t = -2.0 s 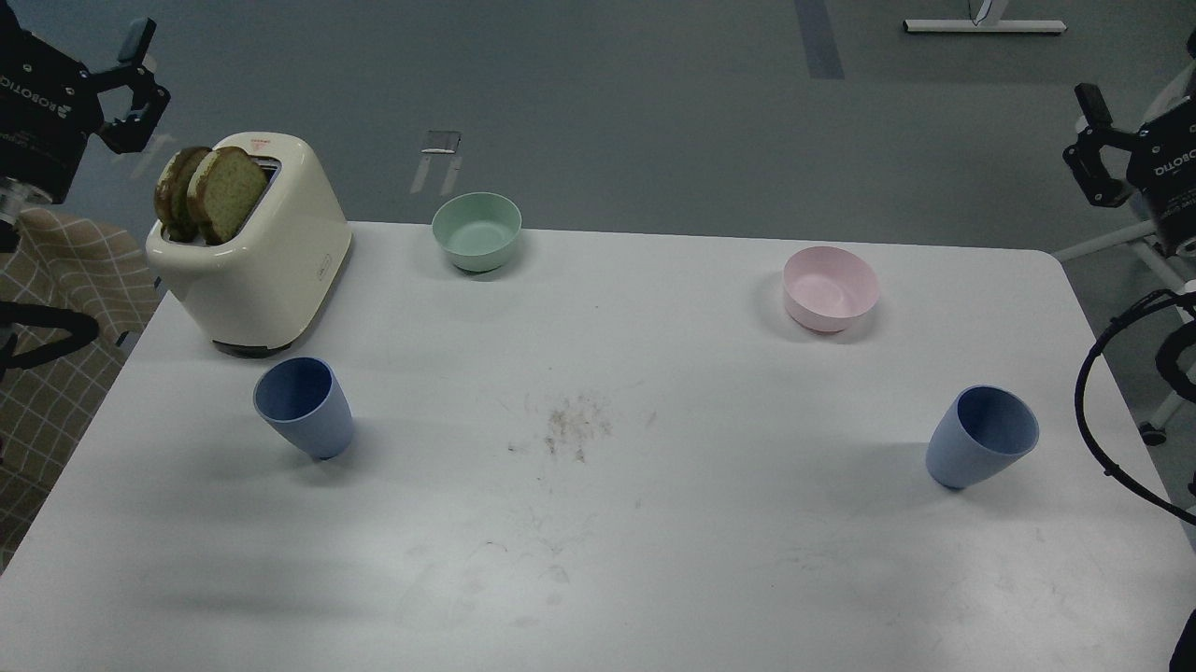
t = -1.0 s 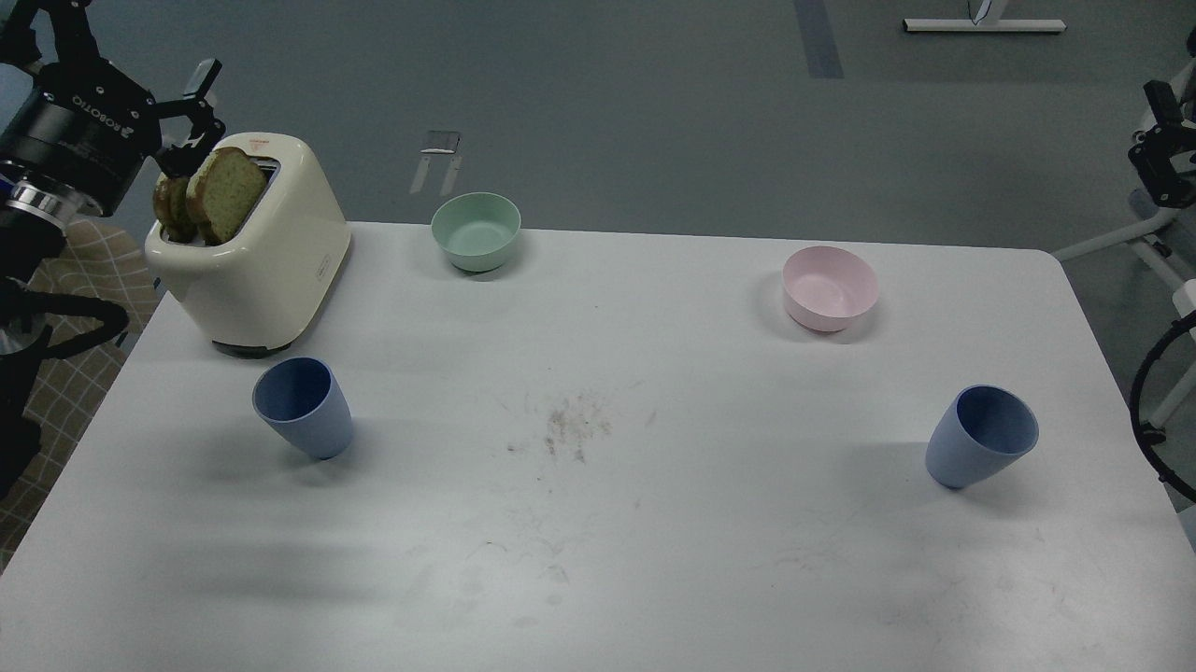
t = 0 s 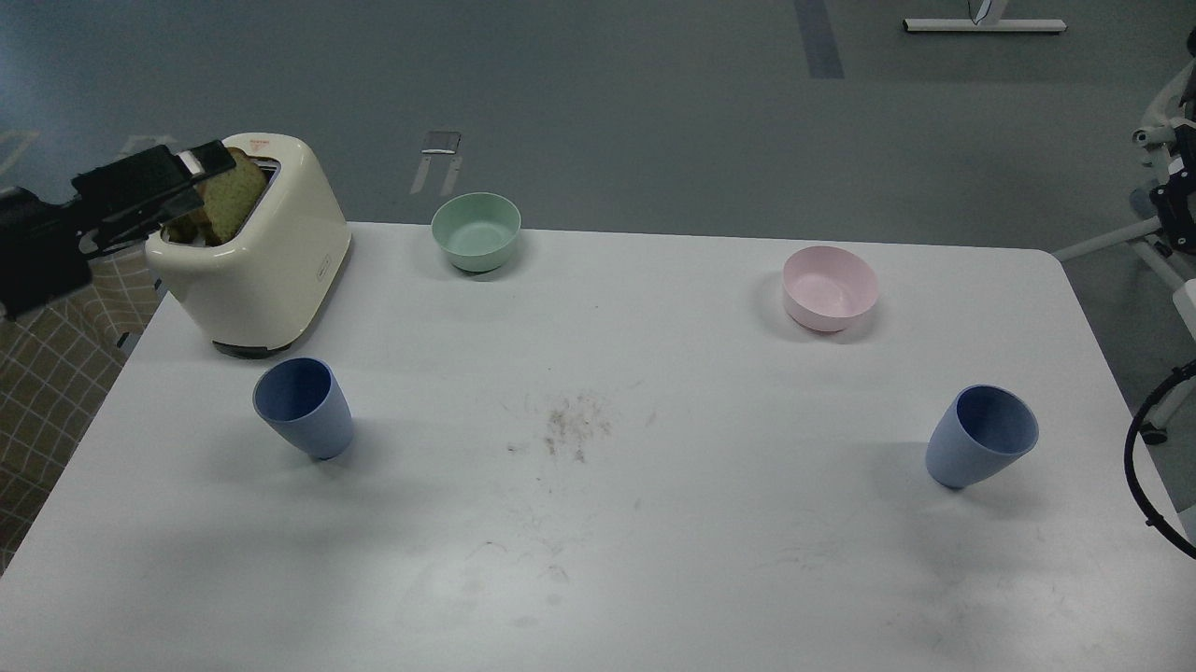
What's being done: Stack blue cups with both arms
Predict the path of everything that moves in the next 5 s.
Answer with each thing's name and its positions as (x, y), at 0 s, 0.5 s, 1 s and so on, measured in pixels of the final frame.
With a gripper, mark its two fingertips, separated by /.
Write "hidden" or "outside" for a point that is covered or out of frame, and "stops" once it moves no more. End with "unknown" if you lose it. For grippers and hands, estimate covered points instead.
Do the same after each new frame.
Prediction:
blue cup: (305, 407) (305, 407) (305, 407) (305, 407) (319, 410) (363, 360) (514, 332) (619, 383) (633, 399) stops
left gripper: (234, 164)/(219, 146) (237, 300)/(229, 288) (259, 354)/(244, 357) (276, 369)/(263, 377) (292, 380)/(278, 391) (334, 330)/(320, 346) (499, 293)/(481, 314) (610, 346)/(593, 370) (627, 362)/(609, 388) (626, 364)/(607, 390) (618, 279)/(597, 301)

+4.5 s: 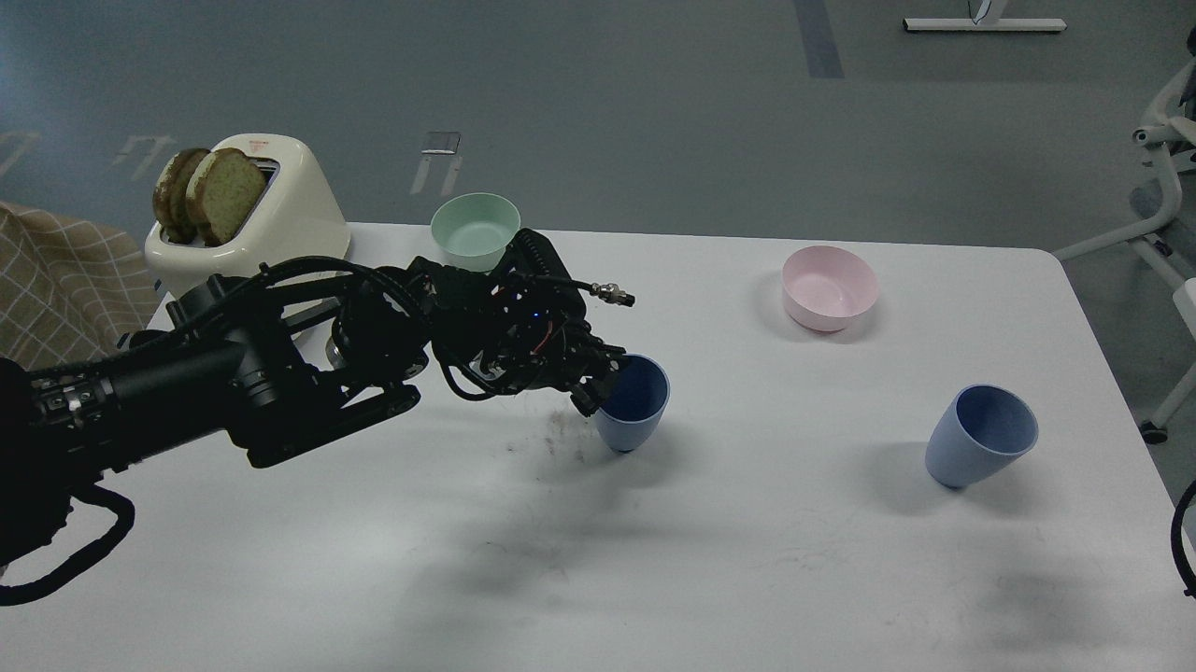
left gripper: (626, 364)/(607, 390) (618, 275)/(597, 297) (610, 186)/(587, 204) (449, 4)/(432, 4) (194, 22)/(86, 0) (159, 47)/(35, 0) (167, 49)/(42, 0) (175, 51)/(48, 0) (182, 54)/(56, 0) (187, 60)/(68, 0) (198, 71)/(86, 0)
right gripper: outside outside outside outside outside outside outside outside (988, 380)/(1008, 395) (970, 405)/(987, 422) (993, 417)/(1013, 440)

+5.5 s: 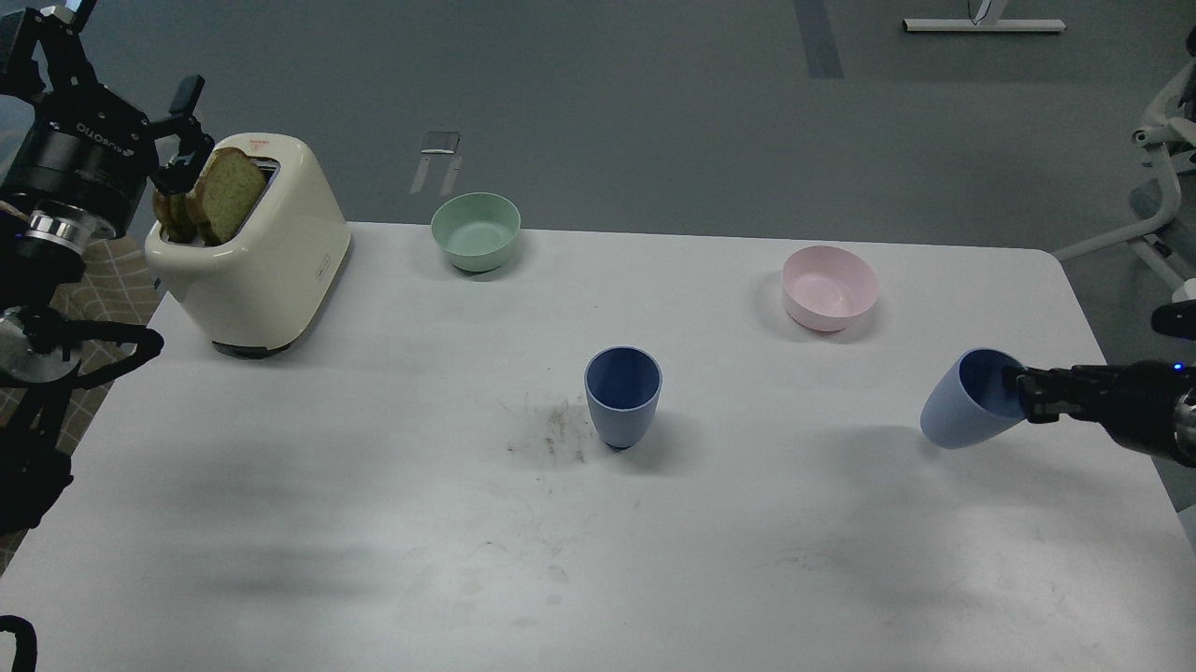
blue cup: (975, 398) (918, 210) (677, 220) (625, 289) (620, 323) (629, 333) (637, 349) (634, 363) (625, 370) stops
left gripper: (200, 77)/(92, 0) (206, 77)/(97, 0) (200, 82)/(93, 0) (205, 84)/(97, 0) (224, 89)/(121, 7) (230, 90)/(127, 7) (232, 90)/(129, 9) (232, 91)/(129, 9) (232, 91)/(130, 9) stops
right gripper: (1004, 377)/(1026, 399) (968, 187)/(983, 217) (712, 183)/(736, 218) (655, 252)/(681, 281) (646, 287)/(672, 317) (650, 296)/(680, 324) (650, 310)/(680, 338) (643, 290)/(671, 311) (641, 218)/(668, 235) (814, 132)/(843, 138) (1005, 70)/(1034, 63)

